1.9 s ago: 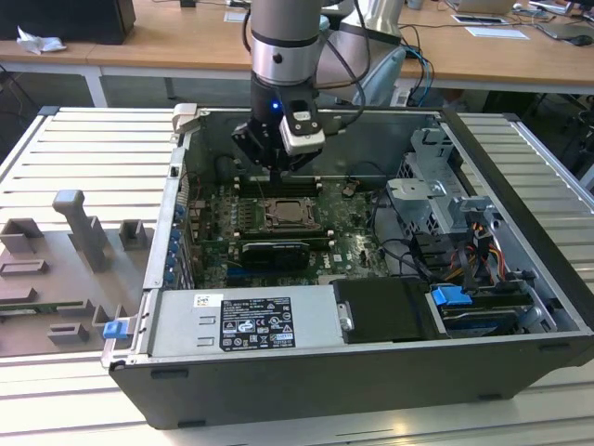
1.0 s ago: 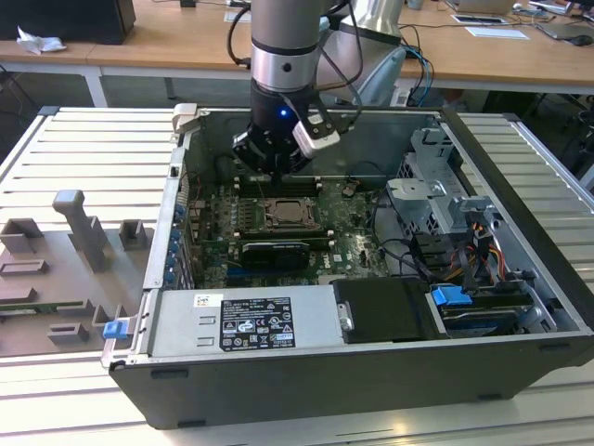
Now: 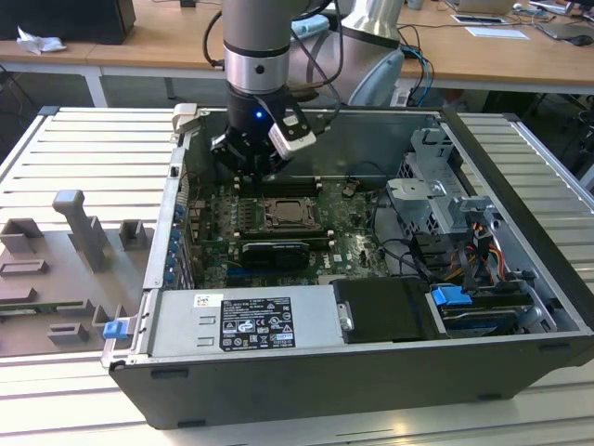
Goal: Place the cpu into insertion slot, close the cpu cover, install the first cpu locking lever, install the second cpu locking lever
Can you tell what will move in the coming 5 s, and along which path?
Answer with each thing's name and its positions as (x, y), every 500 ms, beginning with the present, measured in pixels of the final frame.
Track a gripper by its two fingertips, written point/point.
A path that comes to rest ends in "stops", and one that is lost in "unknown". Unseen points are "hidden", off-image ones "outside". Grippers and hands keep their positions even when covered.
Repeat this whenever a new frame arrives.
metal cpu locking lever: (262, 190) (262, 190) (262, 190) (262, 190) (262, 190) (262, 190) (265, 190) (279, 190) (284, 190) stops
gripper: (258, 193)/(257, 193) (254, 191)/(254, 191) (245, 190)/(244, 190) (244, 183)/(244, 183) (244, 178)/(244, 178) (247, 176)/(247, 176) (259, 177)/(259, 177) (262, 178)/(262, 178) (264, 178)/(263, 178) (269, 178)/(268, 178) (270, 176)/(270, 176)

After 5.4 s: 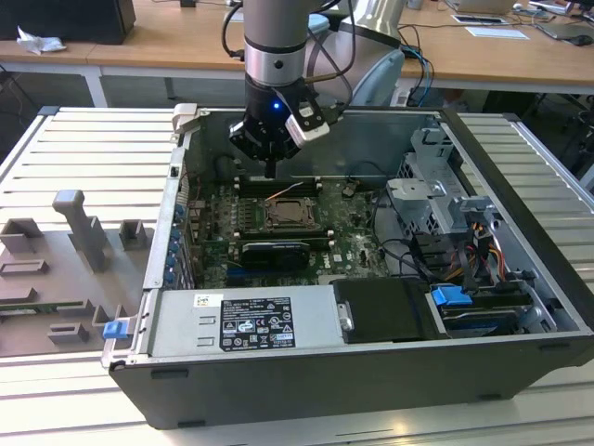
gripper: (270, 176)/(270, 176) (270, 177)/(270, 177) (271, 177)/(270, 177) (272, 178)/(271, 178) (272, 180)/(272, 180) (272, 179)/(272, 180) (273, 179)/(272, 179) (278, 181)/(278, 181) (282, 183)/(281, 183) stops

